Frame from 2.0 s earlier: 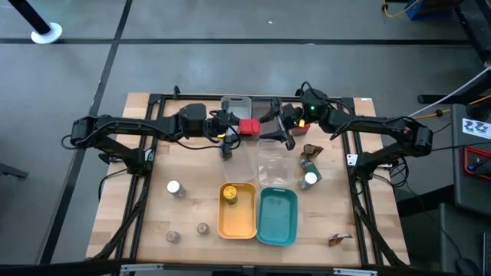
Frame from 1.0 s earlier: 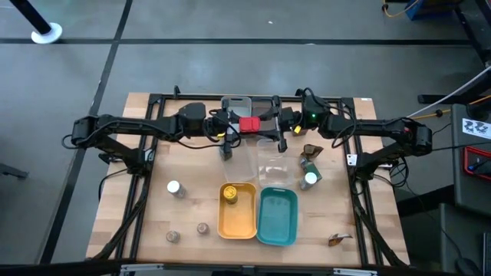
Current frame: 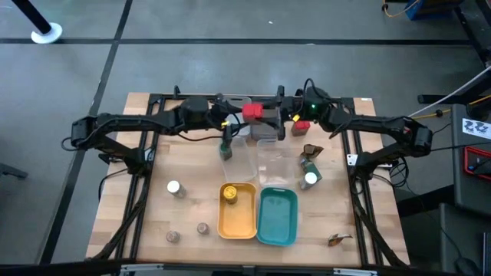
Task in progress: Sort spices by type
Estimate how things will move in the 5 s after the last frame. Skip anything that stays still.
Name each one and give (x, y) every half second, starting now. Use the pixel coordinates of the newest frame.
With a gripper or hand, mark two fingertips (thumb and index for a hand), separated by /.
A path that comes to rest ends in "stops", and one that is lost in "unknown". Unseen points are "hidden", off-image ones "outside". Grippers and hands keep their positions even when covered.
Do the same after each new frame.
red-capped spice container: (252, 116) (263, 97) (260, 103) (259, 108) stops
robot's right gripper: (256, 112)/(257, 103) (265, 97)/(268, 89) (261, 101)/(264, 94) (260, 107)/(262, 100) (261, 108)/(264, 102) (262, 109)/(265, 102) (262, 112)/(266, 103) (268, 109)/(272, 100) (286, 117)/(288, 106) (303, 125)/(304, 114) (303, 129)/(303, 118)

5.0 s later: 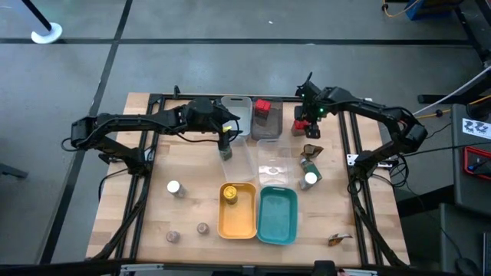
red-capped spice container: (300, 127) (300, 127) (298, 126) (294, 110) (278, 112) (266, 122) stops
hand on the right: outside (328, 274)/(332, 268) (325, 274)/(329, 265) (324, 271)/(328, 260) (301, 274)/(305, 266) (288, 271)/(292, 259) (285, 268)/(288, 257) (288, 269)/(291, 257) (290, 270)/(293, 256) stops
robot's left gripper: (240, 119)/(242, 131) (240, 119)/(242, 131) (240, 119)/(242, 131) (227, 118)/(229, 131) (218, 121)/(221, 132) (218, 121)/(221, 133) (218, 122)/(220, 133) (216, 122)/(218, 133) (193, 140)/(198, 150) (167, 166)/(177, 170) (165, 176)/(176, 181)
robot's right gripper: (303, 129)/(303, 118) (301, 131)/(300, 121) (299, 127)/(299, 119) (296, 112)/(296, 103) (276, 115)/(276, 106) (268, 122)/(268, 113) (268, 125)/(267, 115) (272, 123)/(272, 111) (275, 120)/(274, 108) stops

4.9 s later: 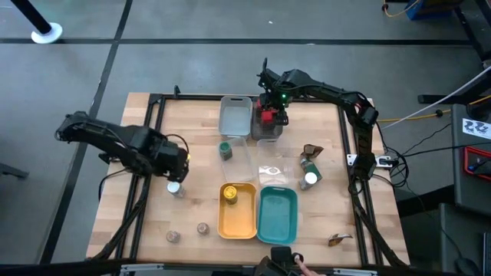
hand on the right: (293, 271)/(297, 257) (293, 271)/(297, 257) (293, 271)/(297, 257) (293, 271)/(297, 257) (293, 271)/(297, 257) (304, 273)/(308, 263) (313, 274)/(318, 268) outside outside outside outside
robot's left gripper: (164, 175)/(175, 180) (168, 181)/(179, 187) (170, 180)/(181, 187) (169, 181)/(180, 187) (173, 185)/(183, 191) (175, 187)/(183, 192) (184, 185)/(191, 189) (199, 154)/(206, 157) (216, 120)/(222, 124) (232, 104)/(237, 109) (229, 107)/(233, 113)
robot's right gripper: (275, 117)/(274, 105) (275, 117)/(274, 105) (275, 117)/(274, 105) (275, 117)/(274, 105) (275, 117)/(274, 105) (277, 113)/(276, 101) (287, 108)/(287, 95) (296, 109)/(296, 95) (305, 115)/(307, 102) (304, 119)/(307, 107) (300, 131)/(303, 120)

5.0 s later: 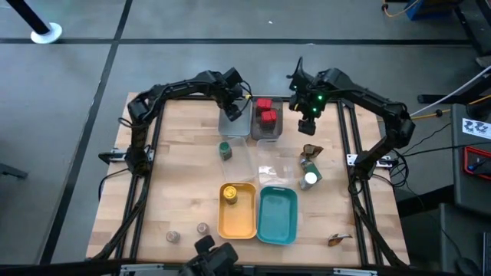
dark brown spice pouch: (311, 152) (311, 152) (311, 152) (311, 152) (311, 152) (311, 152) (311, 152) (311, 152) (308, 149) (298, 140) (288, 134)
robot's left gripper: (230, 107)/(234, 113) (228, 106)/(231, 113) (228, 109)/(231, 117) (231, 100)/(234, 109) (221, 91)/(225, 101) (201, 97)/(206, 107) (190, 119)/(195, 128) (193, 123)/(197, 131) (202, 131)/(206, 141) (204, 136)/(207, 146) (204, 136)/(207, 146)
robot's right gripper: (300, 131)/(303, 120) (299, 131)/(301, 120) (299, 131)/(302, 120) (302, 129)/(305, 117) (312, 127)/(316, 115) (318, 144)/(322, 133) (316, 148)/(319, 137) (314, 153)/(316, 142) (308, 147)/(308, 145) (302, 130)/(302, 130) (284, 133)/(284, 133)

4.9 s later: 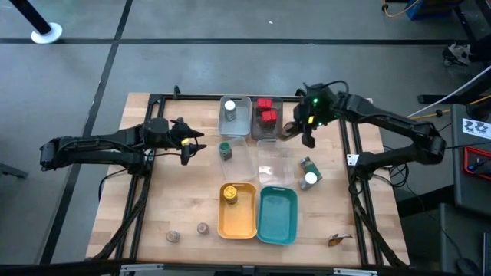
dark brown spice pouch: (289, 132) (278, 145) (275, 146) stops
robot's right gripper: (286, 131)/(286, 131) (275, 146)/(275, 146) (275, 146)/(275, 145) (274, 146)/(274, 145) (274, 148)/(274, 143) (280, 144)/(280, 138) (295, 149)/(296, 143) (305, 169)/(306, 163) (303, 174)/(306, 166) (304, 176)/(307, 164) (312, 182)/(310, 169)

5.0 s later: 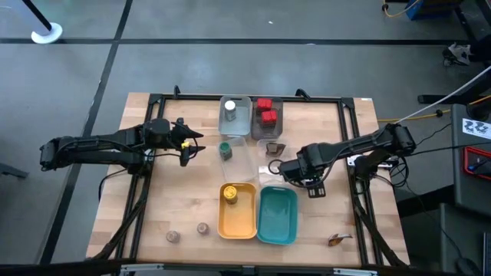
grey shaker with white lid: hidden hidden hidden hidden hidden (281, 157) (255, 130) (249, 117) (245, 119) (245, 123) (247, 125)
hand on the right: outside outside outside outside outside outside outside (268, 274)/(271, 270) (262, 274)/(265, 268) (260, 274)/(263, 267) (258, 273)/(261, 265)
robot's right gripper: (312, 182)/(310, 169) (310, 185)/(307, 173) (308, 186)/(306, 175) (308, 187)/(307, 178) (309, 184)/(307, 174) (294, 157)/(293, 147) (261, 131)/(260, 120) (254, 119)/(252, 110) (250, 121)/(248, 112) (250, 125)/(248, 116) (252, 127)/(249, 118)

